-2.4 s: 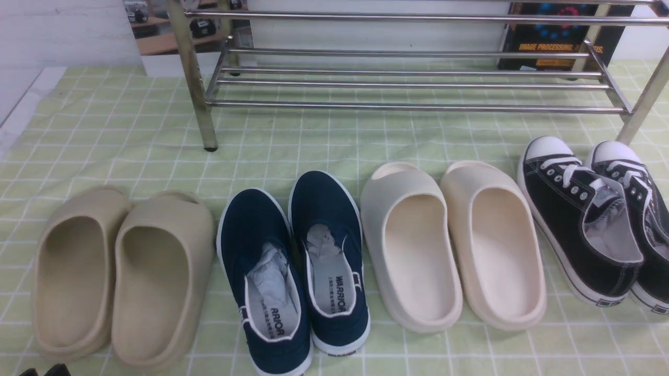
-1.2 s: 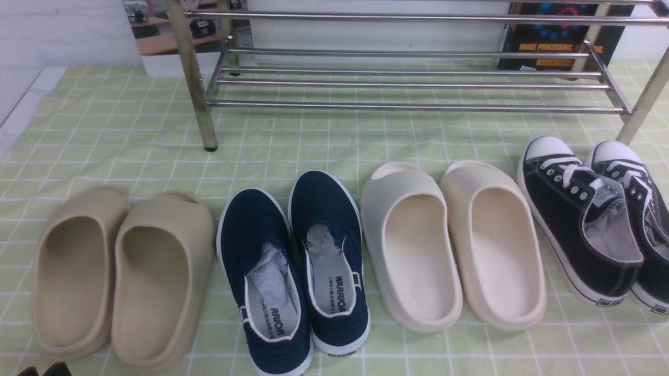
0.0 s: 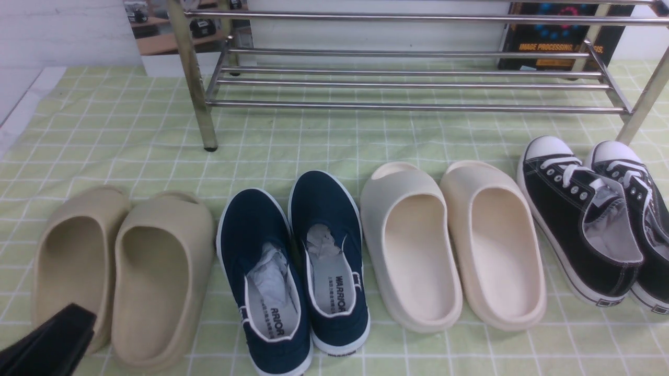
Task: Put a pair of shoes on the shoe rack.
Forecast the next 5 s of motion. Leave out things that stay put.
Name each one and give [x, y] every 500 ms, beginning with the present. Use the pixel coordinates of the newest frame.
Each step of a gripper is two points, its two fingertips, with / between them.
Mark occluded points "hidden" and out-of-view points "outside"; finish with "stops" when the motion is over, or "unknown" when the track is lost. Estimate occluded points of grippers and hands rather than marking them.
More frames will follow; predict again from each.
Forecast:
navy slip-on shoe: [266, 281] [266, 281] [266, 281] [266, 281] [262, 279] [263, 258] [280, 157] [282, 111] [286, 90] [282, 85] [279, 83]
robot's left gripper: [69, 327]/[67, 312] [48, 313]/[48, 313] [115, 306]/[115, 306] [209, 315]/[224, 314] [241, 317]/[278, 308] [243, 279]/[246, 279] [260, 173]/[263, 172] [265, 117]/[267, 116] [274, 98]/[276, 98] [273, 94]/[276, 93] [261, 77]/[281, 72]

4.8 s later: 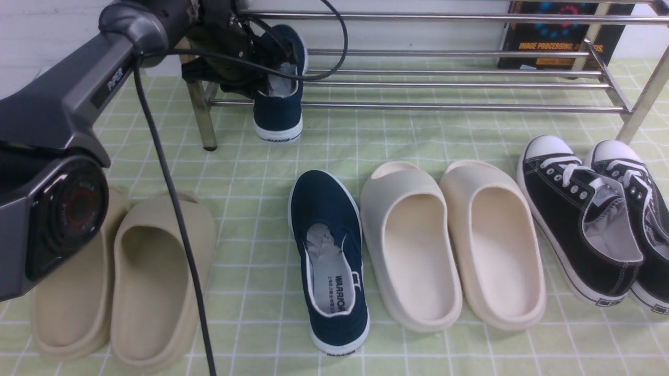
navy slip-on shoe: [279, 82] [278, 84] [279, 84] [280, 84] [281, 84] [283, 79] [287, 72] stops
robot's left gripper: [269, 88]/[280, 85] [245, 59]/[260, 57] [299, 153]/[299, 153] [272, 118]/[272, 118] [286, 133]/[286, 133] [287, 136]/[287, 136] [291, 112]/[291, 112] [269, 95]/[290, 91] [263, 104]/[298, 103] [300, 294]/[329, 289] [322, 303]/[342, 299]

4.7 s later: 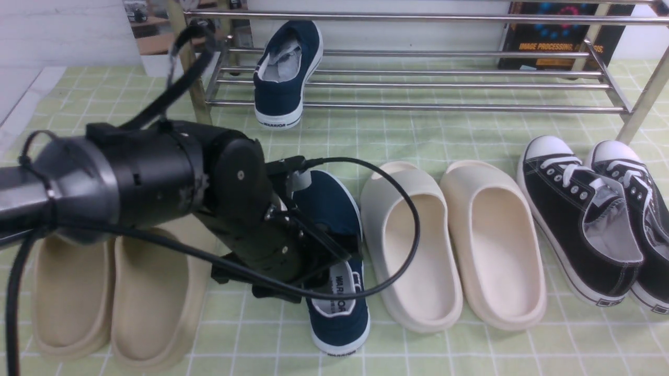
navy slip-on shoe: [329, 262] [330, 249] [349, 128] [347, 110] [344, 92] [342, 83] [340, 85] [340, 85] [342, 72] stops
cream slide slipper: [412, 247] [412, 247] [397, 239] stops
robot's left gripper: [314, 296]/[341, 291] [330, 277]/[331, 277] [336, 147]/[337, 147] [352, 101]/[353, 101] [339, 96]/[340, 96] [333, 83]/[351, 75] [306, 45]/[317, 43] [345, 143]/[345, 143] [350, 95]/[350, 95] [328, 47]/[328, 47] [301, 100]/[301, 100]

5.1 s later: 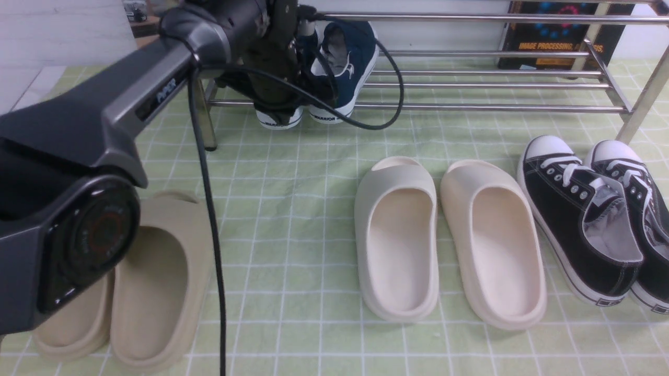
robot's left gripper: [302, 117]/[302, 117] [304, 101]/[304, 101] outside outside outside [13, 308]/[13, 308] [10, 325]/[10, 325] outside stops

